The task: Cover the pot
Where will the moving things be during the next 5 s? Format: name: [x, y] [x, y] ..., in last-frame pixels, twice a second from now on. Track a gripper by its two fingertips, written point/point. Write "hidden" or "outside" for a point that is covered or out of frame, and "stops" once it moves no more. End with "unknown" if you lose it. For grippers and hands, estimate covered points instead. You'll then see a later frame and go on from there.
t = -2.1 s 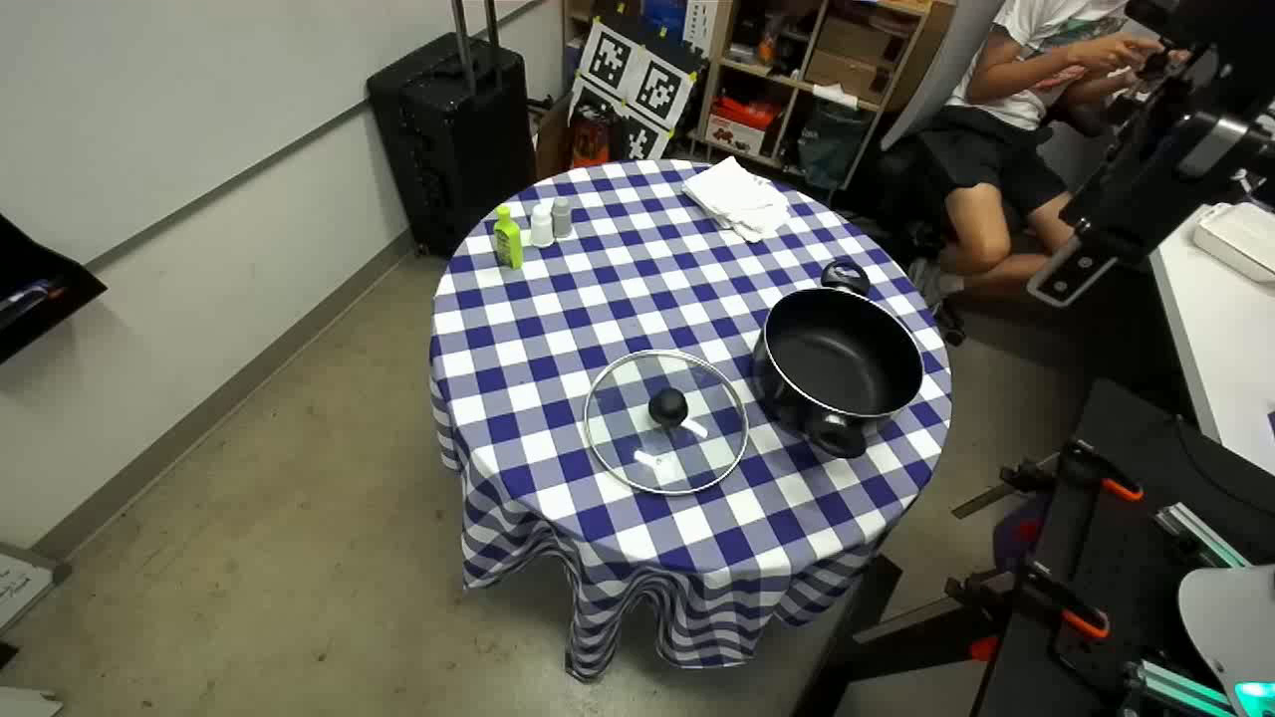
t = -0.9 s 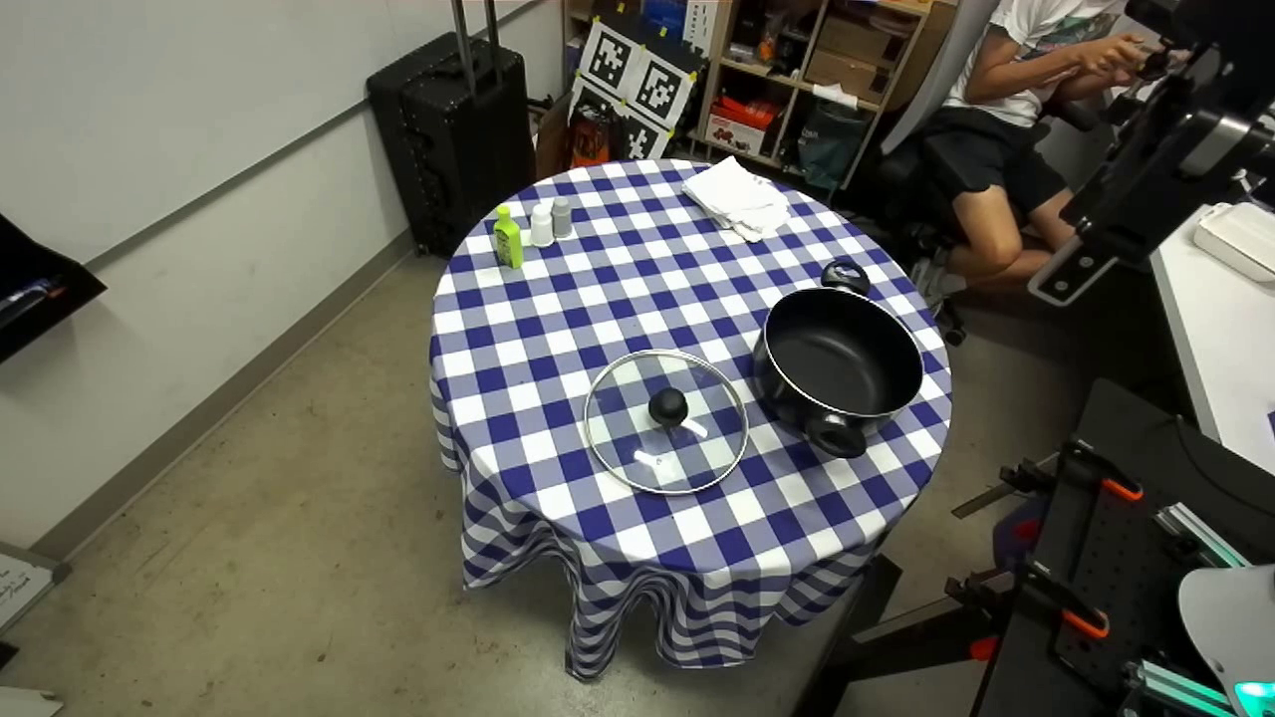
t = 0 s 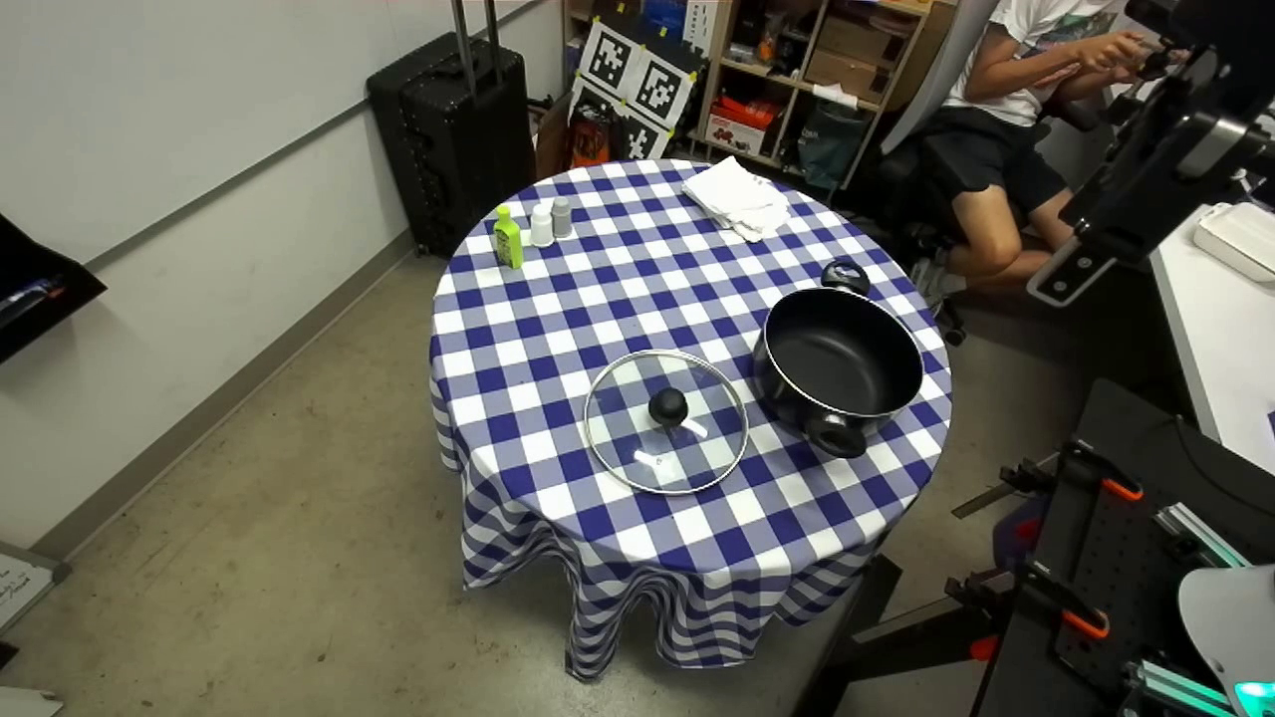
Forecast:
gripper: [1071, 219]/[1043, 286] [972, 251]/[942, 323] [805, 325]/[799, 398] [731, 348]/[724, 410] [705, 346]/[694, 401] [703, 352]/[690, 403] [698, 368]/[685, 417] [690, 385]/[678, 434] [680, 392]/[668, 442] [659, 386]/[645, 436] [649, 369]/[634, 417]

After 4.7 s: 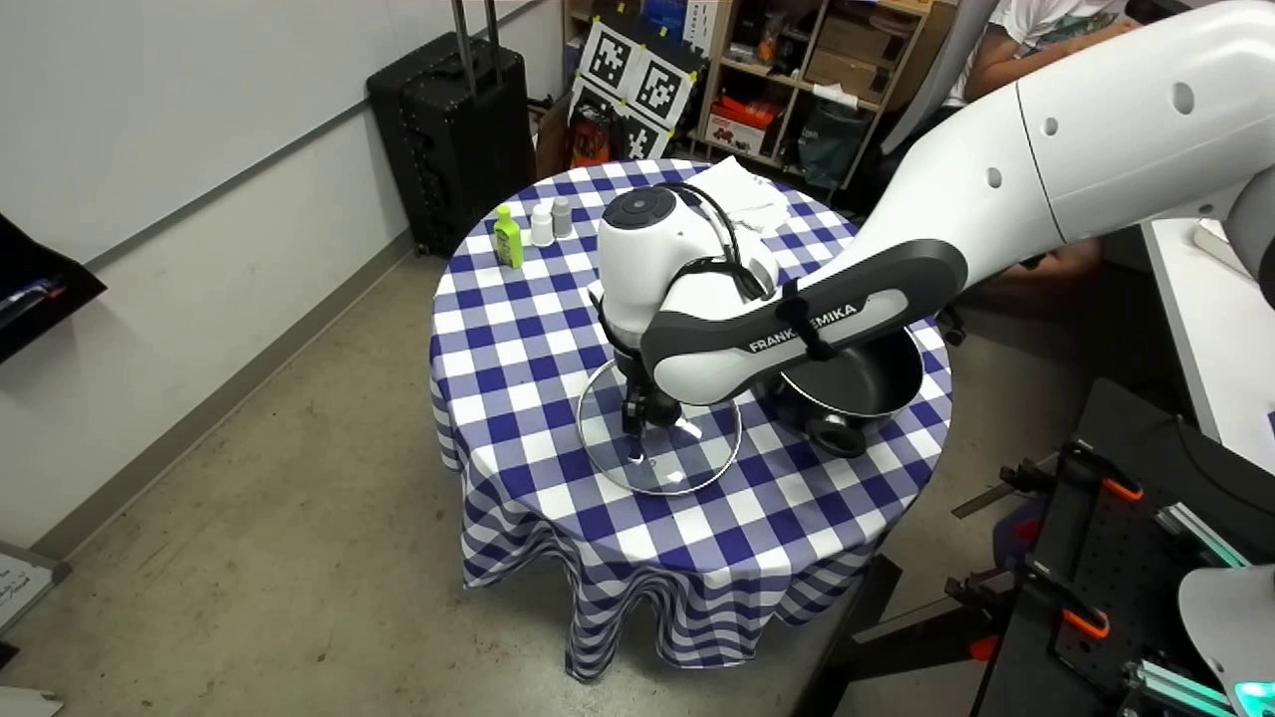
glass lid with black knob: [659, 420] [660, 420] [668, 422] [671, 421] [671, 419] [670, 411] [668, 397] [655, 345] [664, 276] [704, 222] [766, 207]
gripper: [651, 382]/[637, 432] [649, 359]/[634, 407] [666, 360]/[653, 407] [676, 368]/[663, 416] [676, 384]/[667, 417] [676, 389]/[669, 414] [670, 367]/[662, 393] [655, 316]/[646, 344] [673, 243]/[662, 268] [717, 190]/[703, 211] [778, 172]/[763, 193]

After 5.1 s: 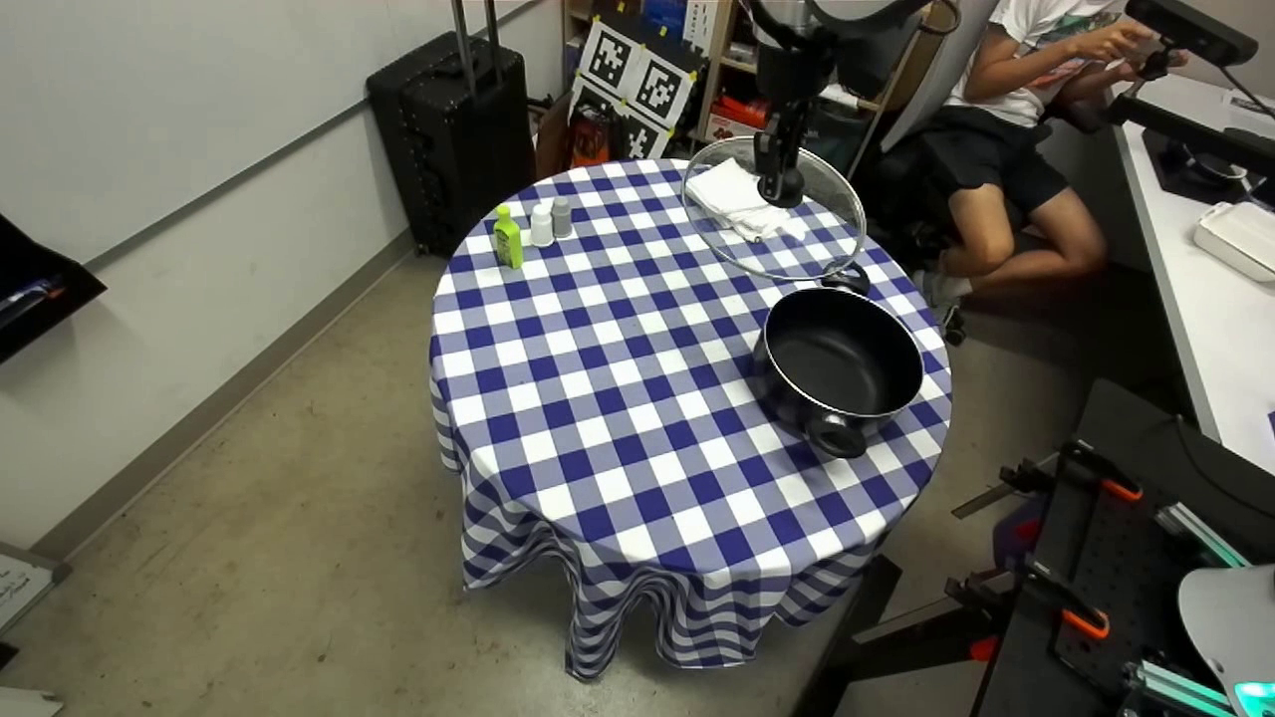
glass lid with black knob: [775, 205] [795, 246] [815, 286] [834, 319] [850, 321] [861, 328] [858, 340] [848, 338] [838, 337] [848, 339] [853, 342]
gripper: [787, 172]/[773, 193] [833, 216]/[819, 237] [851, 283]/[834, 303] [848, 290]/[829, 310] [863, 284]/[844, 303] [878, 302]/[859, 321] [869, 318]/[851, 337] [857, 319]/[839, 337] [850, 310]/[830, 328] [862, 311]/[842, 328] [868, 315]/[848, 330]

